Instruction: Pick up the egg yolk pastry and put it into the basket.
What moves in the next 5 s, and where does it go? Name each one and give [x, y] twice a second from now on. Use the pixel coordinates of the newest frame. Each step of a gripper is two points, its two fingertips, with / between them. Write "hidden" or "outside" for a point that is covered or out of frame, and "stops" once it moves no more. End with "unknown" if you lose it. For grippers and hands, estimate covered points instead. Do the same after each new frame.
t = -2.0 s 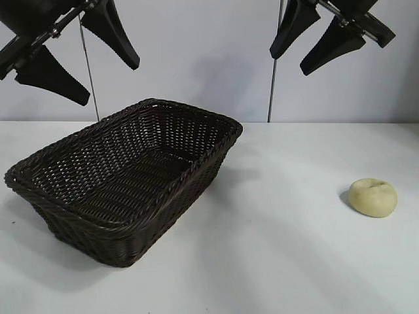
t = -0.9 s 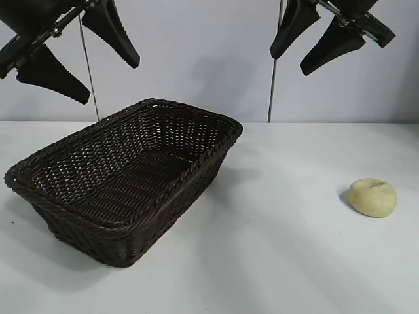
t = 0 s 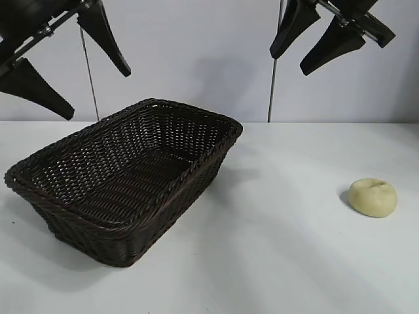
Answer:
dark brown wicker basket: [123, 181] [123, 181] [123, 181] [123, 181] [123, 181] [124, 181] [126, 182] [143, 173] [166, 155] [176, 153] [189, 156]
robot's left gripper: [85, 115]/[124, 87] [19, 148]/[67, 117] outside/[47, 176] [6, 230]/[50, 193] [27, 254]/[65, 218] [34, 261]/[69, 227] [51, 246]/[58, 238] [62, 227]/[70, 220] [73, 190]/[81, 185] [73, 172]/[81, 168] [103, 158]/[110, 156]

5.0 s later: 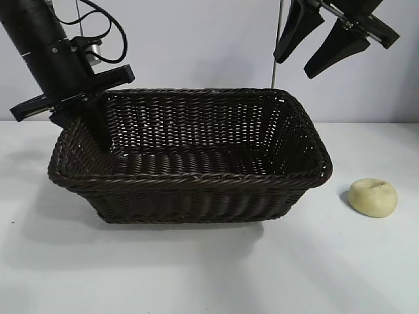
dark brown wicker basket: [190, 156] [190, 170] [190, 183] [190, 188] stops
robot's left gripper: [106, 156]/[112, 155] [111, 169]/[118, 168] [115, 186]/[121, 184] [109, 176]/[136, 168] [87, 119]/[117, 112] [81, 52]/[113, 38] [93, 91]/[125, 68] [99, 119]/[130, 96] stops
robot's right gripper: [277, 67]/[298, 78] [277, 67]/[299, 78] [277, 67]/[299, 79] [277, 67]/[299, 79] [277, 67]/[299, 79] [277, 67]/[299, 79] [277, 67]/[299, 79] [277, 67]/[299, 79] [277, 67]/[299, 78] [316, 69]/[341, 80] [368, 81]/[397, 91]

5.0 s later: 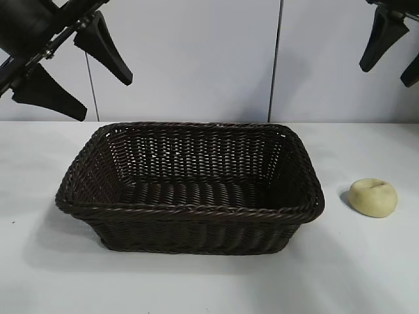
pale yellow egg yolk pastry: [373, 198] [373, 198] [373, 198] [374, 197] [373, 190] [381, 108] [335, 79] [293, 109] [252, 143] [222, 171] [221, 199]
robot's right gripper: [368, 77]/[397, 88] [358, 137]/[387, 147] [360, 186]/[390, 195] [369, 202]/[394, 208] [375, 199]/[379, 200] [380, 110]/[384, 111] [333, 80]/[336, 82] [247, 92]/[250, 93] [237, 120]/[240, 121] [219, 170]/[226, 172] [210, 142]/[236, 151]

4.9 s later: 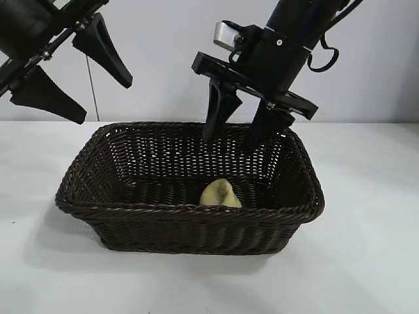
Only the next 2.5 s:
robot's right gripper: [208, 150]/[234, 159] [242, 90]/[268, 103] [284, 59]/[309, 73] [290, 72]/[316, 85] [295, 103]/[322, 114] [295, 103]/[322, 114]

